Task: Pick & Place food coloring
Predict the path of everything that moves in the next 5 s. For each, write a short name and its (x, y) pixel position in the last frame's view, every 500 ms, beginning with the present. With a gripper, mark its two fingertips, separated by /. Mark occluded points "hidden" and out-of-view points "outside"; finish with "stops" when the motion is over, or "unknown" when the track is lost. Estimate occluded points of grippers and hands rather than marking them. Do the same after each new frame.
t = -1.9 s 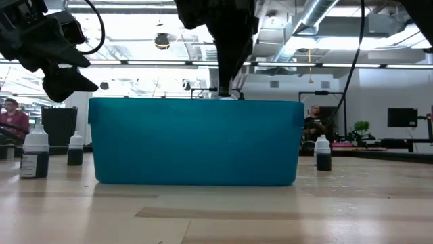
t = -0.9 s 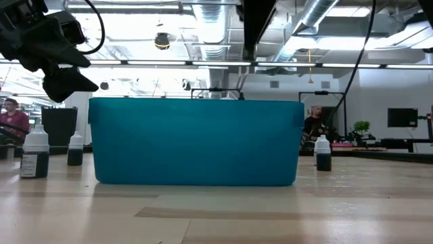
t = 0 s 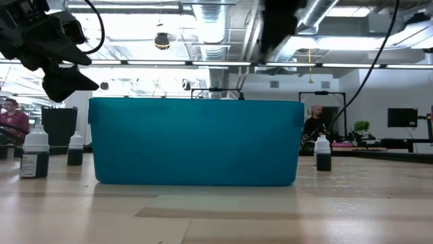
robot's right gripper: (262, 54)/(263, 58) (250, 99)/(251, 102) (242, 102)/(244, 105) (240, 104)/(242, 106) (232, 105)/(234, 107) (241, 137)/(243, 138) (242, 137)/(243, 138) (244, 137)/(246, 138) (245, 151)/(247, 151) (243, 150)/(246, 149) (246, 150)/(250, 149)

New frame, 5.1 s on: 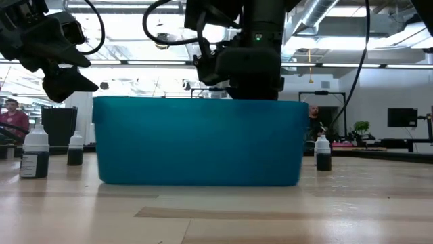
teal plastic bin: (200, 141) (208, 141) (212, 141) stops
robot's left gripper: (98, 89)/(90, 67) (98, 89)/(90, 67) (97, 89)/(90, 67) (97, 89)/(90, 67) (97, 89)/(89, 67) (98, 88)/(90, 66) (98, 87)/(90, 65) (101, 81)/(94, 58) (101, 82)/(93, 59) (110, 43)/(93, 15) outside
robot's right gripper: (251, 151)/(254, 149) (246, 133)/(249, 134) (235, 95)/(239, 99) (245, 47)/(248, 50) outside outside/(293, 0) outside (348, 3)/(350, 9) (359, 17)/(360, 25) (356, 50)/(357, 57) (354, 52)/(354, 61)

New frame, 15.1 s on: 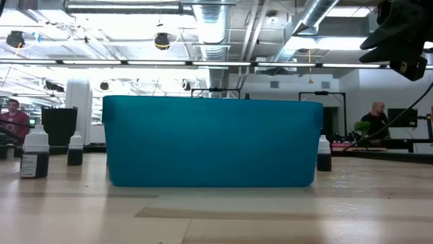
pink-labelled food coloring bottle: hidden hidden hidden hidden hidden hidden hidden hidden hidden (212, 14) (205, 27)
robot's left gripper: outside outside outside outside outside outside outside outside outside outside (199, 18)/(206, 4)

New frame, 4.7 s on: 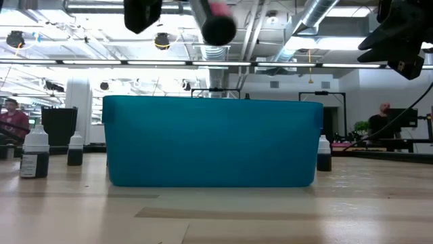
pink-labelled food coloring bottle: (212, 14) (200, 35) (189, 57) (187, 73) (188, 87) (188, 98) hidden hidden hidden hidden hidden
robot's left gripper: (213, 1)/outside (193, 28)/(200, 16) (189, 48)/(197, 41) (193, 59)/(200, 55) (193, 76)/(200, 73) (193, 94)/(201, 92) (189, 102)/(198, 101) (182, 113)/(190, 113) (181, 118)/(190, 118) (183, 120)/(195, 120) (182, 121)/(194, 121)

